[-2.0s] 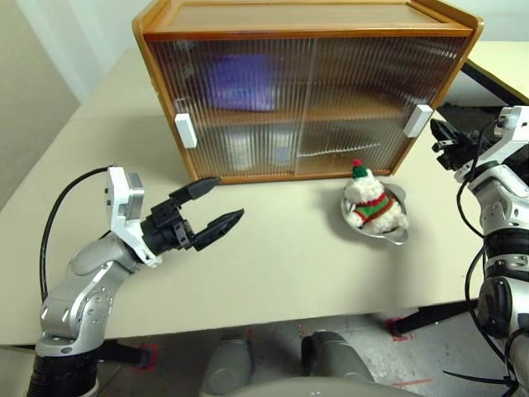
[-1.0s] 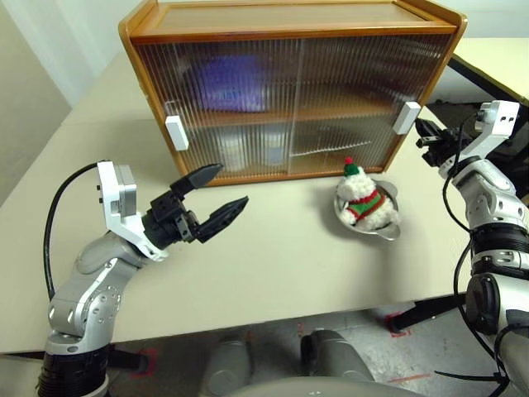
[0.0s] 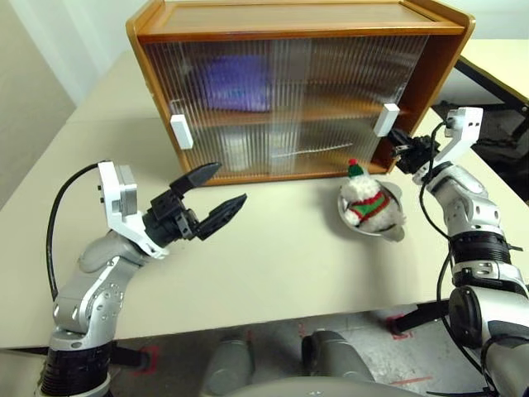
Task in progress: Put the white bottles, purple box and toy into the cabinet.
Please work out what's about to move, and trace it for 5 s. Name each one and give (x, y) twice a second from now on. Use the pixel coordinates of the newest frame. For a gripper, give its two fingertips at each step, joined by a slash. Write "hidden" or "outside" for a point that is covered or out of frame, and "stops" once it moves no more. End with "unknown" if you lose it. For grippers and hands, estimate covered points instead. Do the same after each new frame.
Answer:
ribbed glass sliding door: (336, 101) (304, 102) (261, 104) (262, 105) (262, 105) (263, 105) (266, 104) (267, 104) (268, 104) stops
white plush toy with green hat: (369, 203) (369, 202) (369, 203) (376, 204) (381, 206) (379, 203) (381, 202) (383, 204) (381, 205) (384, 208) (392, 185)
steel bowl with handles: (370, 209) (369, 209) (370, 210) (376, 211) (380, 212) (379, 209) (382, 210) (384, 211) (384, 211) (387, 213) (390, 216)
right gripper: (390, 129)/(388, 133) (360, 127)/(359, 131) (323, 127)/(322, 132) (365, 132)/(355, 142) (400, 153)/(386, 167) (389, 188)/(376, 203) (386, 191)/(366, 205) (390, 188)/(372, 203) (386, 184)/(374, 200) (382, 188)/(374, 199) (393, 167)/(388, 173)

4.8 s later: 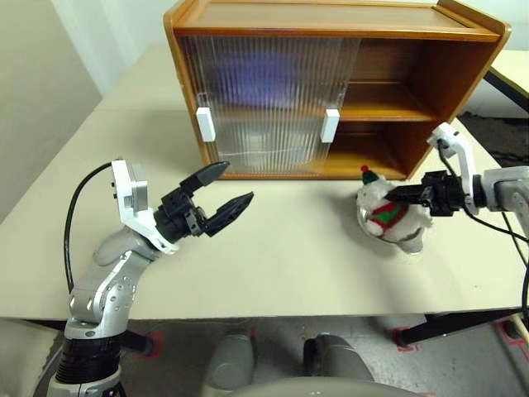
white plush toy with green hat: (392, 210) (393, 147) (388, 96) (386, 77) (386, 79) (379, 83) stops
steel bowl with handles: (390, 216) (390, 215) (391, 215) (391, 215) (391, 215) (392, 215) (390, 214) (393, 215) (388, 213) (388, 204) (381, 182)
left gripper: (230, 163)/(254, 193) (230, 161)/(254, 191) (229, 160)/(254, 188) (229, 159)/(255, 186) (229, 157)/(255, 185) (231, 155)/(257, 183) (234, 157)/(259, 186) (237, 158)/(263, 188) stops
right gripper: (388, 191)/(384, 197) (401, 131)/(396, 136) (397, 80)/(392, 84) (398, 58)/(390, 62) (404, 57)/(392, 61) (421, 73)/(410, 77) (440, 153)/(429, 158) (424, 175)/(419, 177) (408, 188)/(407, 192) (406, 186)/(408, 190) (403, 168)/(405, 172)

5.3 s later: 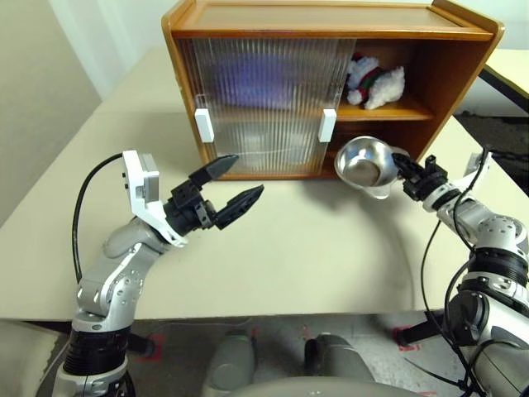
ribbed glass sliding door: (269, 104) (269, 104) (267, 104) (265, 104) (264, 104) (267, 104) (263, 104) (264, 104) (266, 104) (275, 104) (281, 104)
white plush toy with green hat: (375, 83) (375, 83) (372, 82) (370, 82) (369, 82) (372, 82) (368, 81) (369, 81) (372, 82) (382, 83) (386, 83)
steel bowl with handles: (366, 165) (363, 154) (367, 145) (358, 147) (352, 147) (353, 147) (351, 147) (352, 147) (354, 147) (363, 149) (367, 150)
right gripper: (392, 154)/(394, 159) (389, 150)/(390, 155) (391, 144)/(391, 149) (383, 146)/(382, 151) (378, 140)/(375, 149) (374, 136)/(370, 146) (366, 167)/(363, 174) (332, 164)/(329, 169) (292, 150)/(289, 153) (303, 131)/(301, 134) (318, 122)/(316, 125)

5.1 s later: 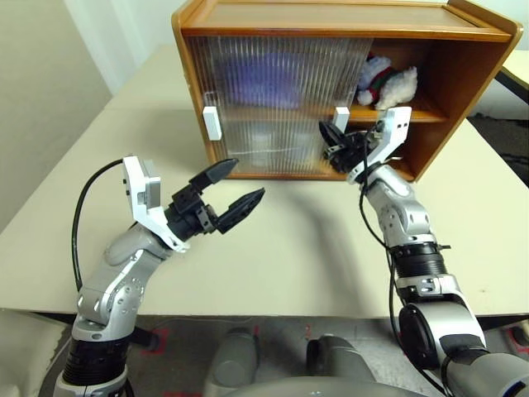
ribbed glass sliding door: (282, 104) (301, 104) (321, 104) (341, 103) (353, 103) (365, 103) (373, 103) (377, 104) (381, 104) stops
white plush toy with green hat: (387, 84) (383, 83) (379, 83) stops
steel bowl with handles: (368, 150) (364, 149) (361, 148) stops
left gripper: (238, 160)/(264, 189) (239, 159)/(265, 188) (240, 159)/(266, 188) (242, 159)/(268, 189) (243, 159)/(268, 189) (244, 159)/(269, 189) (240, 159)/(265, 187) (219, 158)/(245, 185) (198, 158)/(225, 182) (147, 179)/(181, 189) (110, 196)/(148, 197)
right gripper: (322, 121)/(319, 124) (340, 118)/(338, 121) (359, 114)/(357, 118) (379, 110)/(376, 113) (395, 108)/(392, 111) (408, 108)/(405, 111) (415, 116)/(409, 121) (421, 131)/(400, 145) (427, 146)/(392, 168) (467, 164)/(435, 169) (498, 171)/(469, 166)

